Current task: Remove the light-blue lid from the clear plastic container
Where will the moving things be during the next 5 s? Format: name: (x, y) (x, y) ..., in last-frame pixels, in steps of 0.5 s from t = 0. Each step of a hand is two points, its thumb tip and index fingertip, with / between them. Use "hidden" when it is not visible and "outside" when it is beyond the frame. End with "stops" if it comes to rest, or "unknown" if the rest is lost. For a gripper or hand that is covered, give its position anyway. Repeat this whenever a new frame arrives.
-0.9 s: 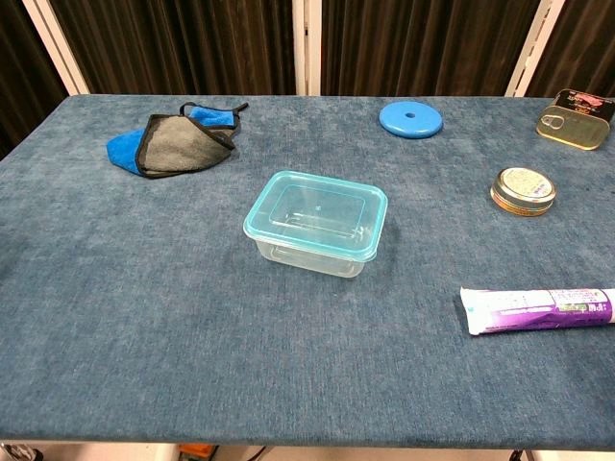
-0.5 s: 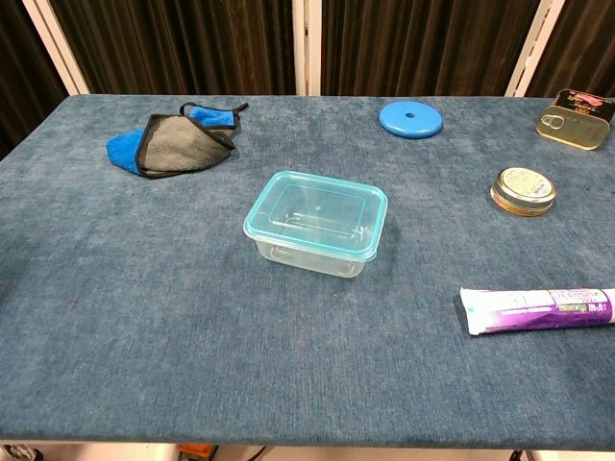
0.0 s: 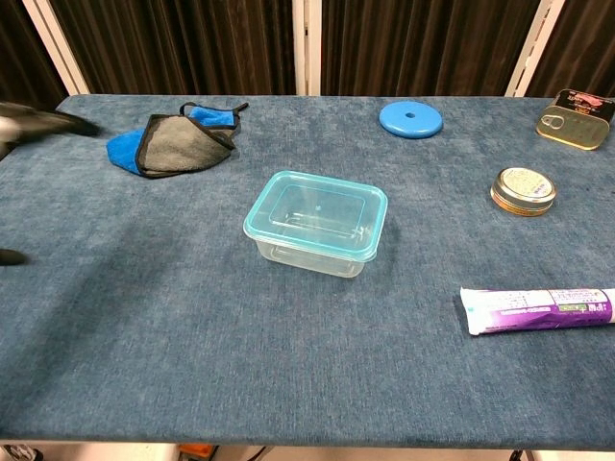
light-blue lid: (317, 213) (317, 213) (320, 211) (326, 208) (332, 208) (335, 208) (335, 208) (335, 208) (333, 205) (336, 202) (343, 191)
clear plastic container: (315, 226) (315, 226) (319, 223) (325, 220) (331, 220) (334, 221) (334, 221) (334, 221) (333, 219) (336, 218) (340, 216)
left robot hand: (24, 258)/(99, 132) (181, 253)/(253, 150) (282, 250)/(348, 163) (295, 250)/(350, 170) (307, 253)/(351, 176) (310, 255)/(355, 177) (310, 255)/(355, 177) (310, 255)/(354, 177) (309, 255)/(353, 176) (314, 255)/(356, 170) (312, 252)/(357, 161)
right robot hand: outside outside outside outside (487, 242)/(461, 108) (409, 255)/(390, 118) (392, 255)/(372, 121) (385, 257)/(363, 126) (384, 244)/(366, 105) (380, 231)/(365, 149) (388, 207)/(365, 177)

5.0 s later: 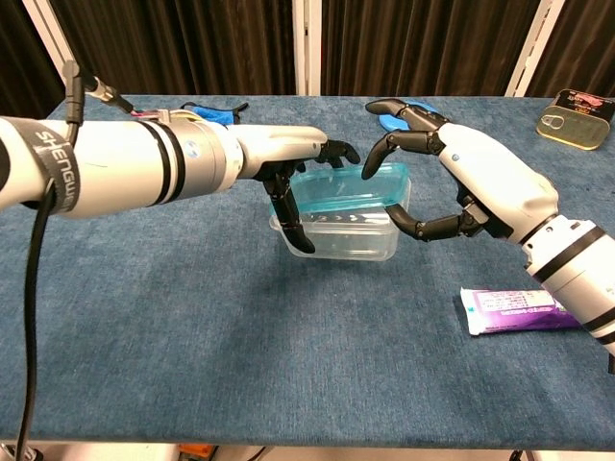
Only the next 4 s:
light-blue lid: (343, 191) (350, 189) (360, 183) (380, 164) (453, 124) (501, 109) (472, 126) (440, 139) (440, 139)
clear plastic container: (340, 216) (349, 221) (359, 218) (387, 217) (409, 216) (416, 215) stops
left robot hand: (312, 252)/(357, 161) (306, 244)/(348, 152) (280, 218)/(315, 122) (221, 182)/(246, 79) (155, 155)/(173, 48) (90, 156)/(102, 46) (43, 164)/(52, 51) (21, 165)/(29, 52) outside
right robot hand: (388, 207)/(365, 177) (398, 207)/(377, 192) (410, 192)/(387, 183) (433, 137)/(406, 143) (484, 89)/(474, 90) (515, 80)/(518, 68) (482, 98)/(481, 49) (481, 105)/(481, 20) (531, 94)/(539, 7)

